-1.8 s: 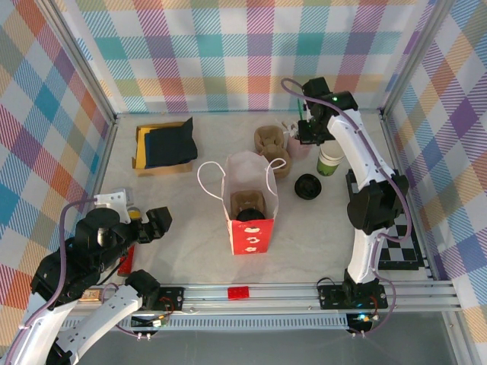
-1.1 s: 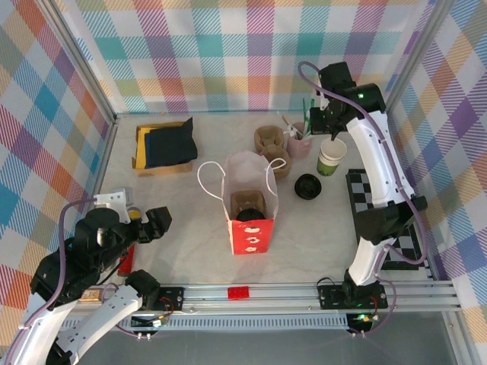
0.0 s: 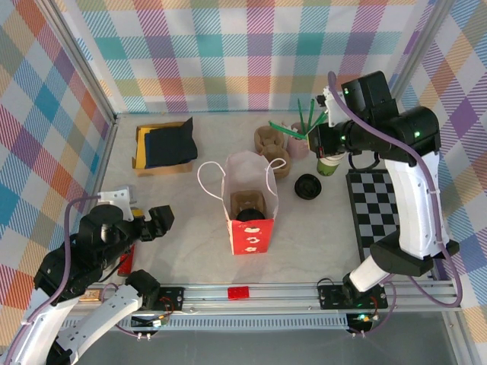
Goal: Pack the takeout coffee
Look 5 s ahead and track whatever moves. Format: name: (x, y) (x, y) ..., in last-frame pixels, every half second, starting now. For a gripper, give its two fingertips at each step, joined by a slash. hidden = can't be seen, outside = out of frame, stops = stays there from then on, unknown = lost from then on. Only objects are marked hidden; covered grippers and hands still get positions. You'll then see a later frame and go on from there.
green wrapped straw: (291, 132) (271, 140) (251, 147) (248, 153) (254, 162) (260, 171) (255, 177) (251, 180) (249, 179) (247, 182) (246, 187)
robot's right gripper: (311, 141)/(312, 141) (295, 147)/(295, 147) (275, 155)/(276, 154) (269, 159)/(269, 159) (280, 165)/(280, 165) (283, 178)/(283, 178) (268, 182)/(268, 182) (260, 180)/(260, 180) (259, 177)/(260, 177) (256, 179)/(257, 179) (254, 183)/(254, 182)

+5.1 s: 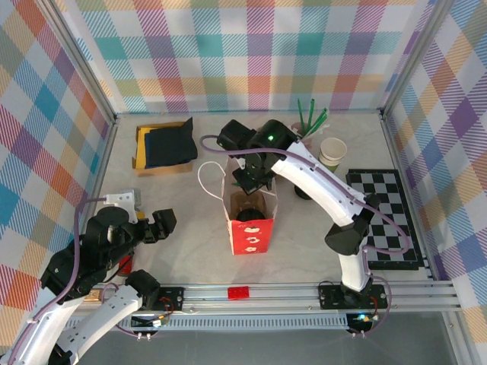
green wrapped straw: (246, 188) hidden hidden (258, 211) stops
robot's left gripper: (145, 213)/(171, 211) (143, 214)/(170, 211) (143, 214)/(170, 211) (143, 214)/(170, 211) (143, 213)/(170, 210) (142, 211)/(169, 207) (144, 205)/(172, 201) (150, 195)/(179, 190) (157, 184)/(186, 181) (166, 174)/(194, 171) (173, 165)/(201, 164)
robot's right gripper: (253, 183)/(254, 183) (252, 185)/(253, 184) (248, 188)/(256, 183) (245, 186)/(253, 180) (251, 178)/(262, 171) (262, 173)/(278, 163) (287, 177)/(312, 163) (311, 181)/(344, 166) (323, 177)/(361, 169) (325, 179)/(359, 178) (324, 182)/(357, 182)

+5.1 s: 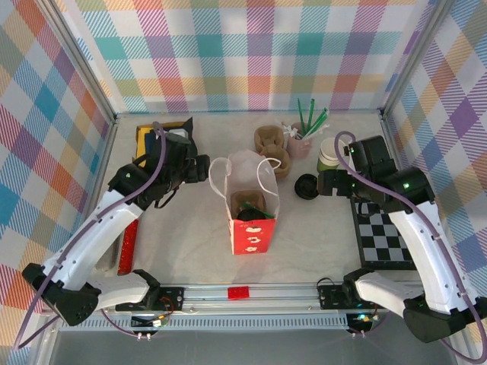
robot's left gripper: (174, 164)/(202, 162) (171, 152)/(197, 148) (173, 146)/(196, 142) (182, 140)/(202, 138) (184, 141)/(202, 140) (187, 146)/(201, 146) (191, 145)/(195, 145) (192, 144)/(192, 144) (190, 141)/(190, 141) stops
robot's right gripper: (326, 182)/(359, 183) (322, 184)/(354, 185) (320, 186)/(351, 188) (318, 188)/(349, 189) (316, 189)/(346, 191) (314, 189)/(344, 190) (314, 189)/(344, 191) (314, 189)/(344, 191) (314, 190)/(344, 191) (315, 188)/(345, 190) (319, 191)/(349, 193)

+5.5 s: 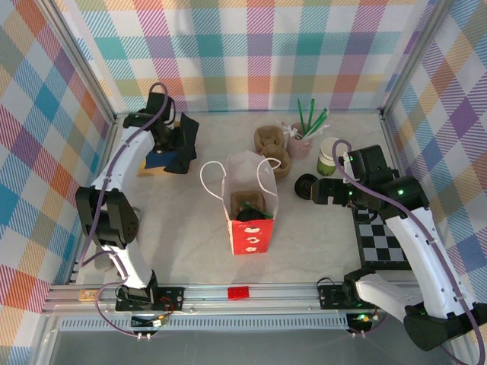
black napkin: (182, 144) (182, 146) (183, 148) (183, 151) (184, 154) (185, 154) (185, 154) (185, 154) (186, 154) (188, 153) (189, 150)
robot's left gripper: (177, 146)/(177, 146) (176, 153)/(176, 153) (173, 150)/(173, 150) (169, 155)/(169, 155) (157, 153)/(168, 150) (172, 137)/(190, 138) (179, 152)/(197, 157) (185, 161)/(201, 166) (185, 161)/(196, 166) (188, 160)/(190, 162) (187, 160)/(189, 161)

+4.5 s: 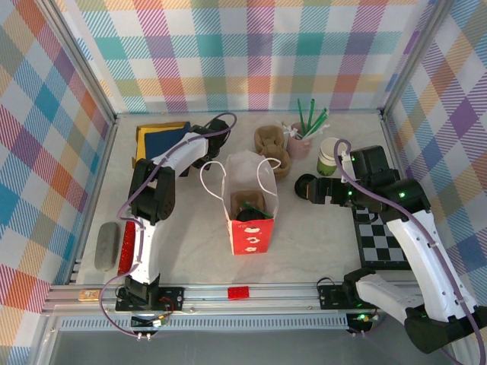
black napkin: (188, 153) (189, 150) (189, 147) (194, 128) (205, 96) (225, 89) (235, 113) (238, 148) (243, 153) (250, 157) (251, 157)
robot's left gripper: (188, 160)/(190, 162) (187, 160)/(189, 161) (185, 152)/(186, 152) (183, 134)/(183, 134) (187, 112)/(187, 112) (203, 104)/(204, 104) (227, 123)/(228, 123) (238, 153)/(238, 153) (243, 152)/(244, 152) (248, 153)/(249, 153) (236, 144)/(236, 144)

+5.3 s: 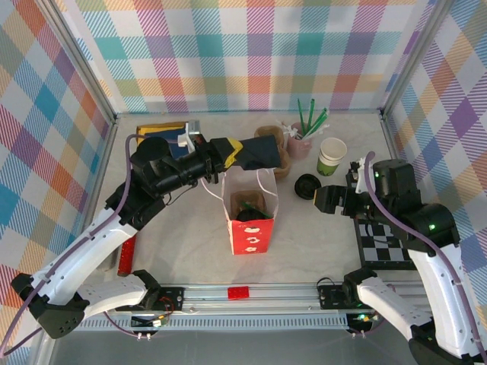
black napkin: (250, 153) (249, 154) (254, 157) (264, 155) (265, 156) (267, 158) (264, 163) (260, 168) (258, 170) (258, 166) (256, 166)
robot's left gripper: (240, 145)/(240, 145) (237, 151)/(237, 150) (247, 151)/(247, 151) (252, 148)/(252, 147) (250, 160)/(250, 159) (257, 155)/(257, 155) (257, 157)/(257, 157) (263, 168)/(263, 168) (248, 172)/(248, 172) (246, 168)/(245, 168) (243, 167)/(242, 165)
robot's right gripper: (318, 195)/(345, 197) (316, 192)/(342, 195) (316, 189)/(342, 193) (317, 189)/(343, 193) (318, 188)/(344, 192) (319, 186)/(344, 190) (319, 186)/(344, 190) (319, 183)/(344, 187) stops

